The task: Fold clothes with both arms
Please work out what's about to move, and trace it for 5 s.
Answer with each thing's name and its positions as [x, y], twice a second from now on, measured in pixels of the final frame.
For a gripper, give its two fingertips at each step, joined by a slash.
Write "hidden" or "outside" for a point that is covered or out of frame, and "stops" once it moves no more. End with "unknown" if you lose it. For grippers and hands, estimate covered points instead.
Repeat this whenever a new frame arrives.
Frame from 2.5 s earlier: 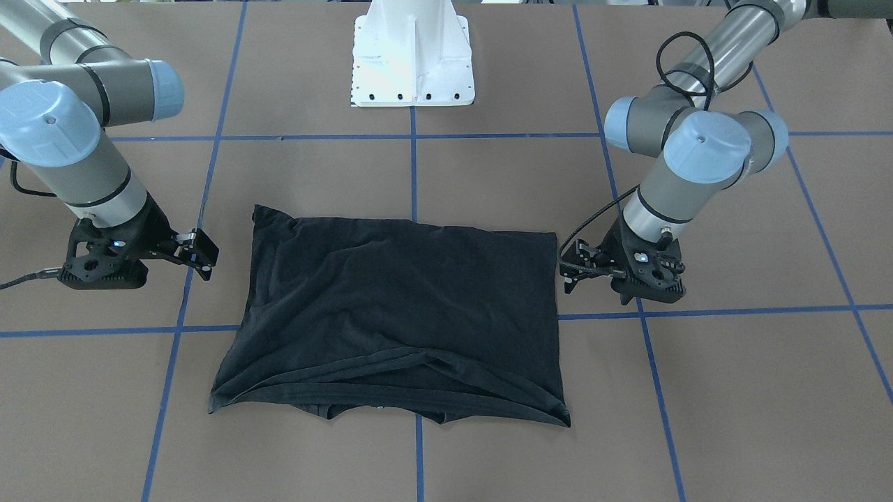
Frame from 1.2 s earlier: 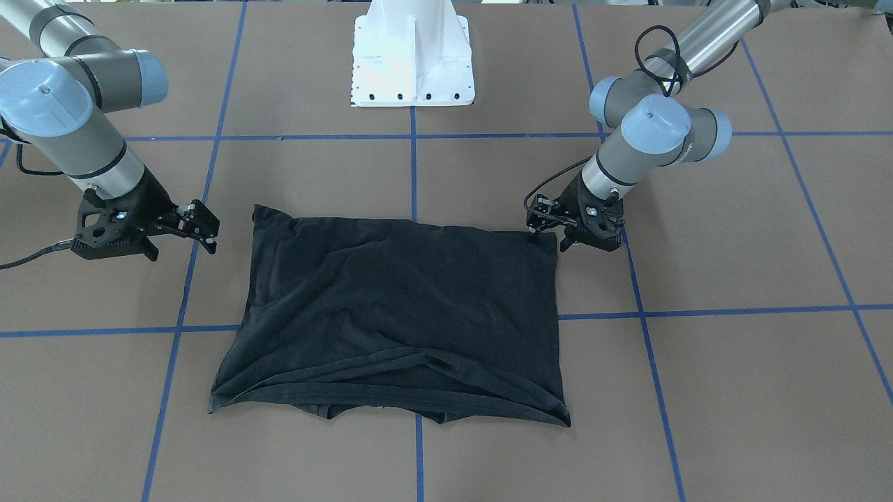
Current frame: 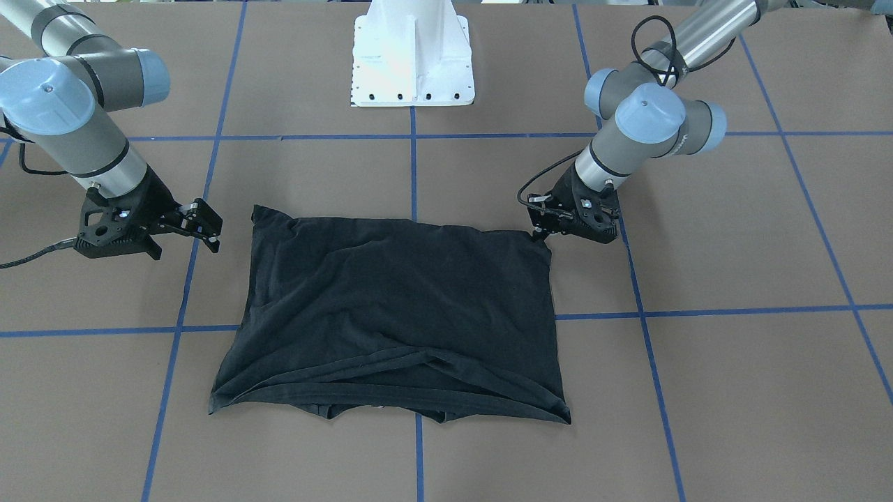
black garment: [399, 318] [418, 337] [437, 357] [451, 371] stops
robot's left gripper: [534, 241]/[533, 241] [587, 317]/[586, 317] [617, 434]/[615, 434] [631, 466]/[603, 461] [653, 424]/[596, 410] [646, 406]/[590, 394] [639, 400]/[584, 388] stops
robot's right gripper: [216, 249]/[163, 256] [225, 246]/[172, 253] [233, 243]/[181, 250] [258, 248]/[206, 256] [329, 308]/[276, 315] [340, 366]/[288, 375] [333, 387]/[290, 394] [340, 392]/[319, 394] [341, 389]/[325, 391] stops

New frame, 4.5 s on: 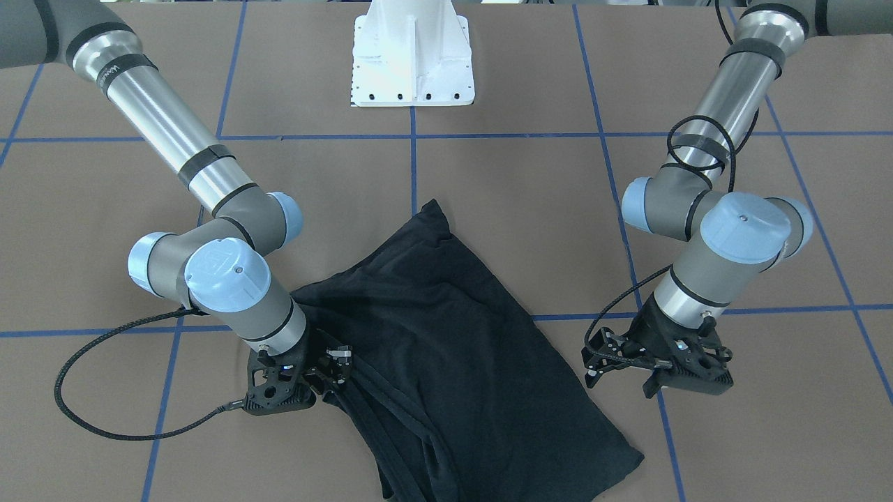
black garment: [451, 371] [449, 369] [447, 368] [443, 362] [437, 342] [433, 334] stops
robot's left gripper: [641, 396]/[587, 386] [641, 396]/[587, 385] [641, 396]/[587, 386] [639, 394]/[586, 384] [639, 391]/[586, 381] [632, 386]/[579, 375] [606, 349]/[557, 337] [580, 265]/[538, 254] [544, 197]/[508, 188] [514, 180]/[481, 175] [497, 177]/[474, 175]
robot's right gripper: [342, 386]/[323, 389] [344, 384]/[322, 387] [334, 385]/[331, 385] [323, 339]/[320, 339] [342, 262]/[339, 262] [347, 249]/[341, 250] [361, 237]/[323, 241] [357, 205]/[308, 209] [359, 195]/[311, 198] stops

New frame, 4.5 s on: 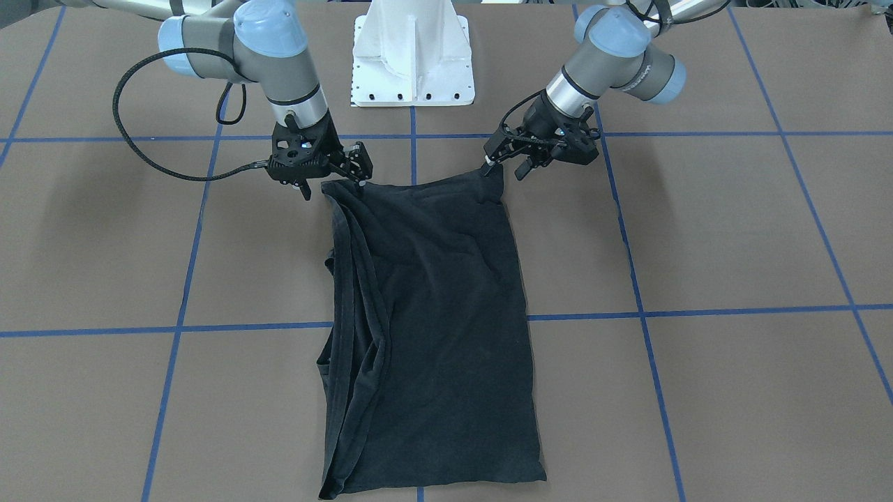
black garment: [431, 333] [431, 333] [431, 333] [431, 333] [431, 333] [431, 333] [431, 333] [431, 333] [420, 308] [406, 278] [396, 261]
robot's left gripper: [513, 180]/[480, 174] [497, 177]/[474, 175] [492, 179]/[478, 177] [484, 177]/[483, 177] [483, 176]/[482, 176] [483, 176]/[482, 176] [483, 176]/[482, 176] [483, 176]/[482, 176] [482, 174]/[481, 174] [477, 147]/[476, 147] [472, 101]/[471, 100]
robot's right gripper: [359, 194]/[311, 198] [359, 195]/[311, 198] [360, 194]/[312, 198] [363, 205]/[315, 207] [372, 232]/[325, 235] [367, 238]/[324, 241] [362, 241]/[334, 242] [356, 241]/[341, 242] [346, 237]/[345, 237] [335, 190]/[333, 190] [335, 146]/[333, 146]

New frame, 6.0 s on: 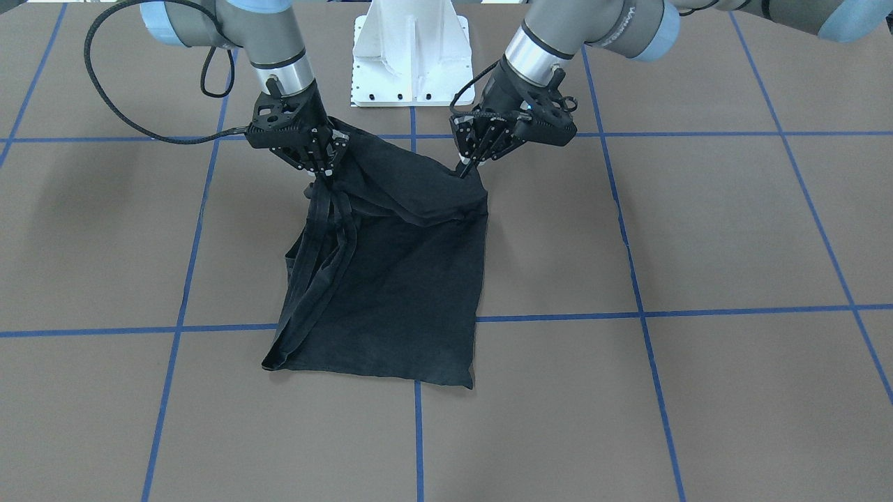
black garment: [389, 269] [387, 288] [385, 308] [382, 327] [381, 333] stops
robot's left gripper: [459, 177]/[458, 176] [453, 258]/[451, 258] [456, 317]/[455, 317] [462, 362]/[460, 362] [472, 390]/[470, 390] [486, 403]/[464, 406] [515, 363]/[461, 361] [533, 347]/[482, 342] stops
robot's right gripper: [328, 187]/[326, 187] [327, 224]/[325, 223] [315, 267]/[313, 266] [315, 300]/[313, 299] [306, 311]/[304, 310] [306, 329]/[293, 327] [344, 308]/[289, 307] [383, 266]/[330, 269] [392, 242]/[342, 246] [377, 254]/[339, 259] [365, 263]/[332, 269]

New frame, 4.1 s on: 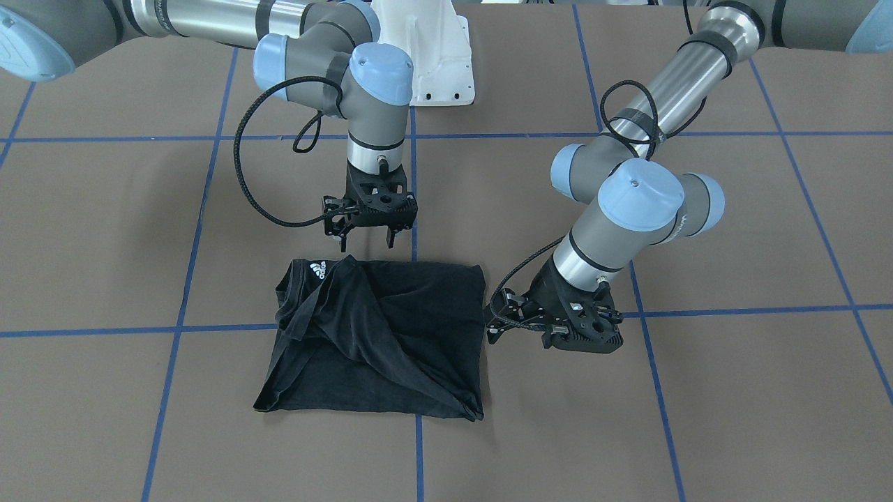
robot's right gripper: [390, 244]/[342, 248] [374, 256]/[336, 262] [363, 264]/[332, 270] [354, 269]/[334, 274] [335, 281]/[335, 281] [321, 294]/[321, 294] [363, 278]/[342, 281] [385, 272]/[339, 277] [371, 280]/[338, 285] [358, 287]/[339, 290] [326, 312]/[325, 312]

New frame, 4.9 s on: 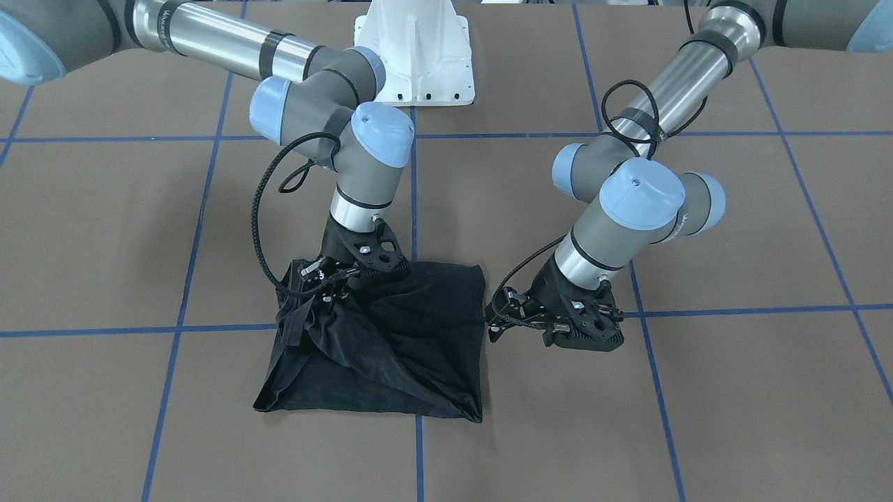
robot's left gripper: [540, 344]/[490, 339] [540, 344]/[490, 339] [540, 344]/[489, 338] [541, 335]/[490, 329] [611, 286]/[555, 276] [757, 247]/[695, 232] outside/[842, 200] outside/[892, 163] outside stops
robot's right gripper: [331, 308]/[330, 308] [292, 373]/[291, 373] [288, 415]/[258, 425] [264, 413]/[199, 438] [203, 374]/[134, 395] [121, 283]/[49, 303] outside outside outside outside outside

